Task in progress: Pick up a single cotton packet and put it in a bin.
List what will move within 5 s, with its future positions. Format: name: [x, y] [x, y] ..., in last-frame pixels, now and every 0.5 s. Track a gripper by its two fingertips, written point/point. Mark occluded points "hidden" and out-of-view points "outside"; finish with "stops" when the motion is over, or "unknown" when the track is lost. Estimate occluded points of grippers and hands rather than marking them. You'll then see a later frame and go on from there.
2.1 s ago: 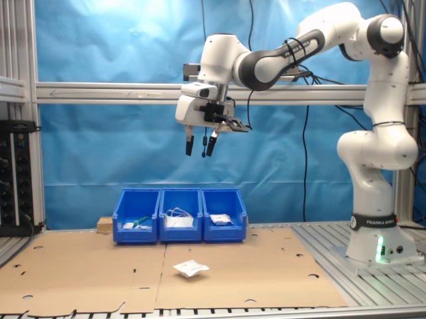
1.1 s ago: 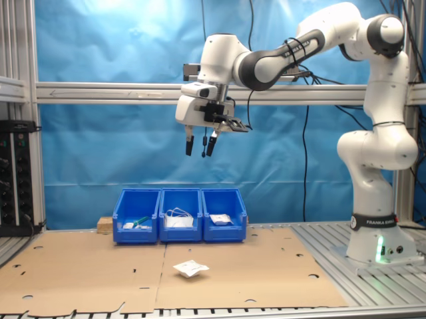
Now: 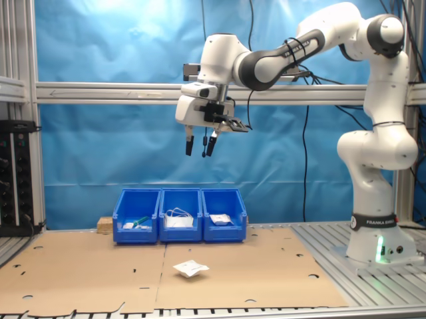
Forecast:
gripper: [188, 155]/[208, 156] [188, 155]/[208, 156] [188, 155]/[208, 156] [189, 156]/[208, 157] [192, 178]/[211, 174] [196, 202]/[214, 195] [195, 226]/[212, 216] [190, 245]/[207, 234] [185, 260]/[204, 247] [181, 270]/[200, 258] [181, 280]/[200, 266]

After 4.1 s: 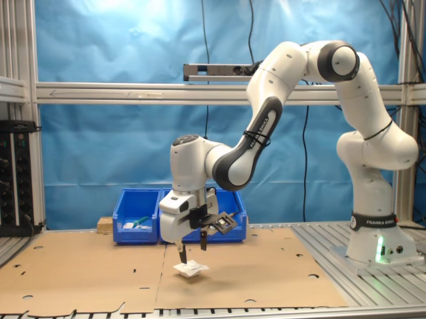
gripper: [184, 262]/[203, 250] [181, 273]/[199, 260] [181, 280]/[200, 267] [180, 278]/[199, 265] [178, 275]/[198, 263] stops

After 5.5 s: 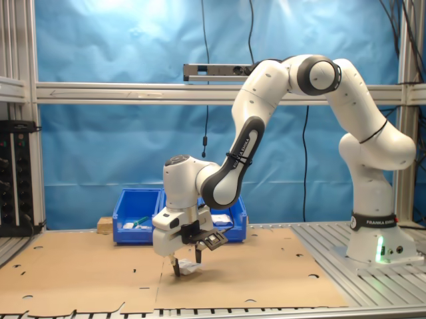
white cotton packet: [188, 267] [189, 267] [191, 262] [190, 262] [189, 259] [186, 249] [184, 221] [189, 201] [198, 185] [204, 176] [212, 173]
gripper: [178, 275]/[198, 263] [178, 275]/[198, 263] [184, 271]/[193, 266] [187, 269]/[190, 268] [187, 269]/[190, 268] [184, 259]/[186, 257] [180, 231]/[183, 230] [187, 208]/[190, 207] [196, 193]/[198, 192] [202, 183]/[205, 183] [210, 179]/[213, 178]

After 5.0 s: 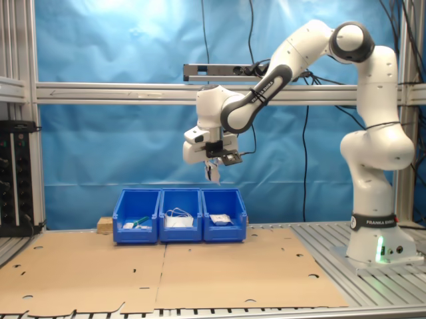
white cotton packet: [212, 173] [217, 174] [221, 174] [222, 174] [222, 193] [221, 220] stops
gripper: [210, 179]/[213, 178] [218, 181]/[220, 180] [219, 180]/[222, 180] [220, 181]/[223, 180] [219, 181]/[224, 180] [214, 183]/[230, 178] stops

